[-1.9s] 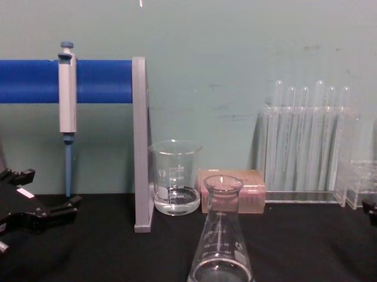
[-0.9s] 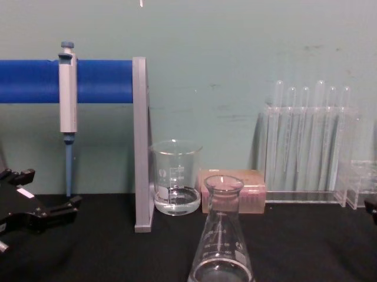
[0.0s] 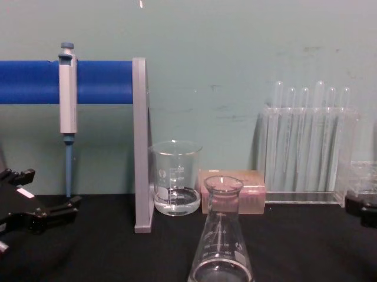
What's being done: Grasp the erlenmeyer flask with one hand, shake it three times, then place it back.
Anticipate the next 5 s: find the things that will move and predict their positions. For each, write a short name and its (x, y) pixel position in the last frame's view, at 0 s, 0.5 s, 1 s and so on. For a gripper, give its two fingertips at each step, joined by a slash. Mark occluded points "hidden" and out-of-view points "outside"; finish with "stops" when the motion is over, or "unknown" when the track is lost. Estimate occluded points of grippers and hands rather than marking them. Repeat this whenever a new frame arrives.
robot's right gripper: (349, 201)/outside (313, 209)/(345, 180) (275, 214)/(303, 184) (244, 211)/(271, 183) (226, 212)/(251, 183) (214, 211)/(239, 183) (207, 211)/(231, 184) (202, 214)/(225, 186) (202, 215)/(225, 187) (202, 214)/(224, 187) (206, 207)/(219, 191)

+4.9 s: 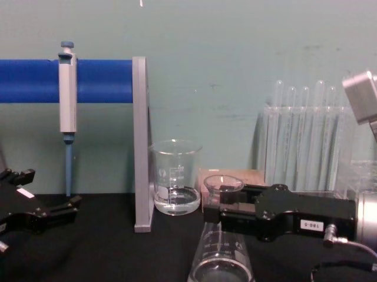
glass erlenmeyer flask: (221, 242) (223, 241) (228, 231) (245, 213) (266, 194) (282, 181) (284, 180) (269, 186) (245, 197) (222, 207) (227, 200)
robot's right gripper: (205, 208)/(220, 191) (208, 206)/(218, 193) (212, 198)/(223, 187) (231, 165)/(244, 157) (255, 150)/(271, 143) (277, 137)/(294, 131) (279, 136)/(297, 130) (255, 143)/(272, 136) (218, 155)/(233, 145) (201, 162)/(215, 150) (205, 155)/(220, 145)

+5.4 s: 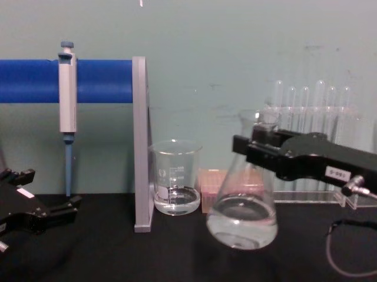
glass erlenmeyer flask: (246, 184) (320, 168) (348, 166) (325, 171) (272, 181) (233, 191) (226, 192) (253, 180) (305, 168) (333, 165) (323, 165)
robot's right gripper: (238, 139)/(254, 131) (312, 126)/(331, 121) (346, 126)/(367, 122) (320, 129)/(339, 124) (261, 138)/(279, 131) (218, 146)/(234, 137) (210, 148)/(226, 139) (242, 135)/(259, 128) (300, 125)/(318, 120) (341, 124)/(361, 119) (329, 125)/(348, 120)

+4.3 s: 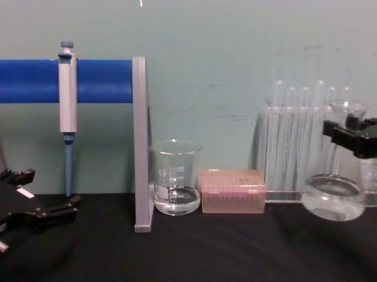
glass erlenmeyer flask: (338, 164) (327, 165) (317, 166) (272, 174) (257, 177) (250, 179) (246, 180) (245, 180) (244, 180) (243, 184) (242, 197)
robot's right gripper: (331, 124)/(350, 119) (339, 125)/(358, 120) (307, 125)/(325, 120) (259, 131)/(276, 125) (239, 135)/(256, 129) (237, 137)/(253, 130) (236, 136)/(253, 129) (235, 136)/(251, 129) (234, 136)/(251, 130) (233, 139)/(249, 132) (231, 149)/(247, 142)

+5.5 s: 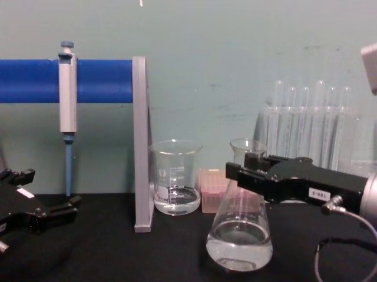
glass erlenmeyer flask: (242, 209) (240, 222) (239, 227) (239, 231) stops
robot's right gripper: (230, 166)/(245, 159) (226, 180)/(241, 171) (224, 185)/(239, 177) (224, 190)/(239, 181) (224, 192)/(239, 183) (224, 192)/(239, 183) (222, 193)/(241, 182) (215, 198)/(248, 179) (215, 198)/(249, 179) (226, 198)/(259, 176) (264, 195)/(296, 176)

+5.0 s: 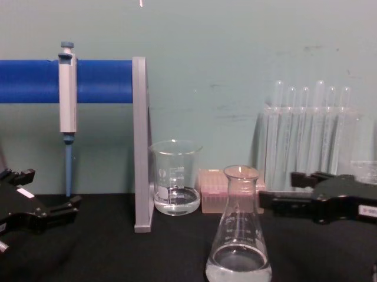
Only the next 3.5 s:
robot's right gripper: (264, 195)/(296, 176) (315, 170)/(355, 158) (333, 168)/outside (339, 184)/outside (337, 190)/outside stops

